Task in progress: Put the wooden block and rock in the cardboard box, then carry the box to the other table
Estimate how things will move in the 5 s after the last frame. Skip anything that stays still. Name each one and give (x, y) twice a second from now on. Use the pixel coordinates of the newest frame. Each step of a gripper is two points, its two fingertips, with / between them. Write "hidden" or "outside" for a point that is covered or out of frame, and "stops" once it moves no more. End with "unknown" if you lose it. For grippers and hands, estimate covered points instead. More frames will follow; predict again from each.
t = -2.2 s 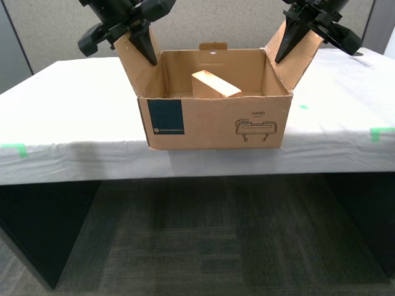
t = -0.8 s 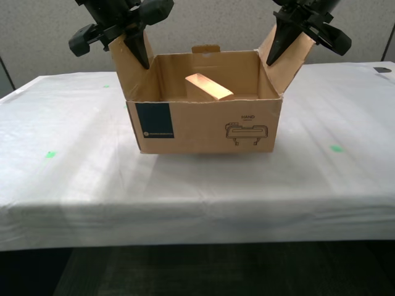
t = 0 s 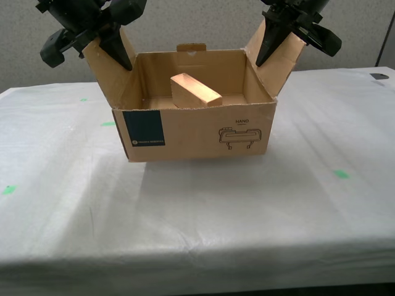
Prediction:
open cardboard box: (194, 101) (198, 98) (200, 92) (199, 101) (196, 102) (193, 99) (190, 100) (189, 105) (191, 109) (192, 111) (194, 111)
wooden block: (196, 97) (196, 93) (196, 88) (198, 98) (195, 99) (192, 97) (191, 98) (191, 104) (194, 109) stops
left gripper: (130, 70)/(128, 71) (139, 73)/(136, 74) (142, 69)/(140, 70) (148, 78)/(145, 79) (147, 79)/(145, 81) (146, 77)/(143, 79) (149, 76)/(140, 78) (157, 76)/(133, 79) (163, 76)/(125, 79) (161, 68)/(123, 73) (147, 23)/(110, 34)
right gripper: (257, 65)/(260, 67) (253, 58)/(256, 59) (249, 54)/(252, 55) (247, 68)/(250, 69) (243, 69)/(246, 71) (238, 67)/(241, 68) (233, 64)/(241, 67) (226, 61)/(245, 67) (217, 56)/(252, 69) (218, 53)/(256, 68) (225, 16)/(259, 38)

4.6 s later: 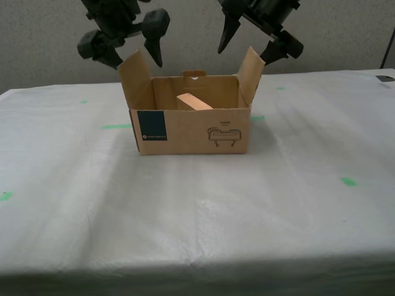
left gripper: (160, 67)/(123, 71) (144, 15)/(107, 27) outside (55, 13)/(13, 25) (81, 32)/(36, 46) (83, 36)/(38, 49) stops
right gripper: (219, 53)/(257, 67) (226, 9)/(259, 32) outside outside (304, 10)/(344, 28) (305, 22)/(346, 40) stops

